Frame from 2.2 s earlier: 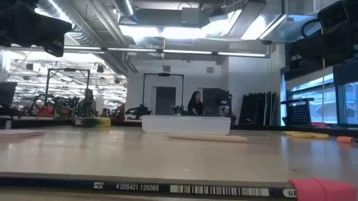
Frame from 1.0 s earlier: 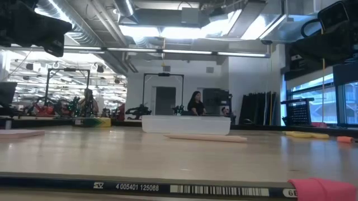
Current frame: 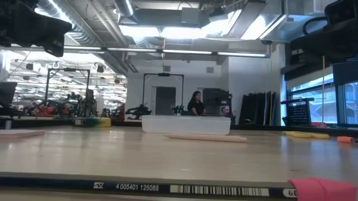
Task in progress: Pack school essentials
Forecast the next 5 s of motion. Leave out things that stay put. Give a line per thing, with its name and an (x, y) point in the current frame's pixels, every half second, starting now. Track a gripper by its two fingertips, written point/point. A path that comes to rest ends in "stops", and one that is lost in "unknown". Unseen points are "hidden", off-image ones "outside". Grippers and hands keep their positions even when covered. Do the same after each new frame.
robot's left gripper: (70, 27)/(70, 27) (71, 15)/(71, 15) outside (64, 9)/(64, 9) (68, 11)/(68, 11) (79, 24)/(77, 20) (99, 27)/(95, 19) (136, 45)/(131, 40) (176, 86)/(172, 86) (174, 126)/(170, 128) (172, 135)/(168, 138)
robot's right gripper: (306, 38)/(300, 40) (321, 32)/(314, 34) (321, 32)/(314, 34) (305, 36)/(299, 38) (307, 29)/(301, 31) (308, 31)/(302, 33) (306, 26)/(301, 29) (301, 1)/(296, 5) (298, 11)/(293, 14) stops

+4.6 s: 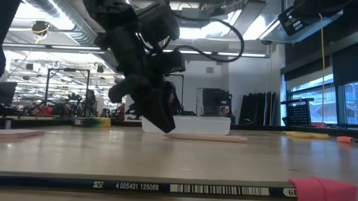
light wooden pencil: (206, 138) (206, 138) (206, 138) (206, 138) (206, 138) (206, 137) (204, 118) (202, 99) (196, 92) (193, 107) (190, 124)
robot's left gripper: (173, 129)/(169, 132) (171, 135)/(167, 138) (171, 136)/(167, 138) (170, 136)/(167, 138) (168, 146)/(166, 147) (167, 146)/(166, 146) (169, 126)/(169, 126) (173, 96)/(173, 96) (170, 94)/(170, 94) (168, 108)/(168, 108) (170, 122)/(170, 122)

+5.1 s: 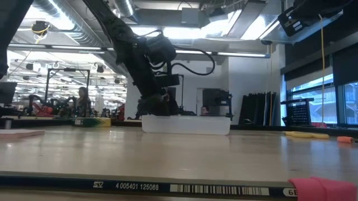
robot's left gripper: (170, 122)/(170, 123) (170, 121)/(169, 123) (174, 111)/(174, 113) (171, 117)/(171, 119) (173, 118)/(171, 120) (171, 119)/(169, 121) (159, 69)/(159, 68) (118, 58)/(120, 56) (115, 60)/(117, 59) stops
robot's right gripper: (298, 12)/(293, 16) (298, 12)/(293, 16) (298, 12)/(293, 16) (298, 12)/(293, 16) (298, 12)/(293, 16) (298, 12)/(293, 16) (296, 8)/(291, 12) (287, 14)/(285, 16) (311, 62)/(311, 62) (291, 69)/(296, 72) (298, 104)/(306, 104)

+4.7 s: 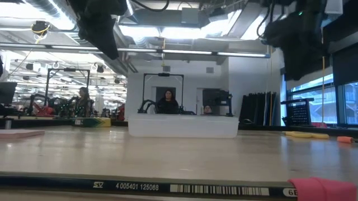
yellow-handled scissors: (302, 135) (302, 135) (302, 135) (302, 134) (300, 134) (282, 121) (260, 105) (238, 89) (204, 89) (193, 102) (192, 106)
robot's right gripper: (289, 79)/(296, 82) (295, 114)/(303, 114) (291, 129)/(299, 128) (293, 139)/(301, 138) (296, 139)/(297, 139) (294, 138)/(295, 138) (285, 122)/(285, 122) (254, 92)/(254, 92) (231, 99)/(230, 99) (224, 115)/(223, 115) (223, 116)/(221, 116)

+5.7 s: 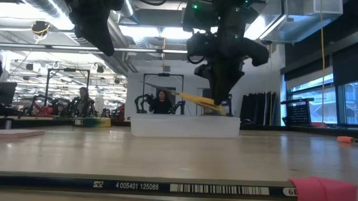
yellow-handled scissors: (190, 98) (191, 104) (191, 120) (191, 127) (192, 131) stops
robot's left gripper: (111, 55)/(112, 53) (111, 55)/(112, 53) (111, 55)/(112, 53) (111, 55)/(112, 53) (111, 55)/(112, 53) (112, 55)/(114, 53) (102, 63)/(105, 62) (92, 81)/(94, 81) (89, 85)/(92, 85) (88, 85)/(91, 84) (82, 89)/(93, 87)
robot's right gripper: (218, 104)/(216, 104) (215, 107)/(214, 108) (218, 123)/(217, 123) (218, 128)/(216, 128) (219, 128)/(215, 128) (207, 84)/(204, 86) (201, 38)/(200, 41) (183, 34)/(184, 34) (179, 31)/(180, 32) stops

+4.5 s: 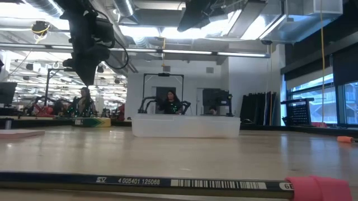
robot's left gripper: (88, 85)/(91, 84) (82, 89)/(93, 87) (86, 103)/(100, 102) (86, 113)/(99, 114) (88, 115)/(101, 116) (87, 115)/(102, 118) (86, 115)/(101, 118) (88, 115)/(103, 118) stops
robot's right gripper: (179, 31)/(180, 32) (179, 31)/(180, 32) (179, 31)/(180, 32) (179, 31)/(180, 32) (179, 31)/(180, 32) (179, 31)/(180, 32) (171, 23)/(172, 24) (160, 19)/(161, 19) (154, 35)/(154, 34) stops

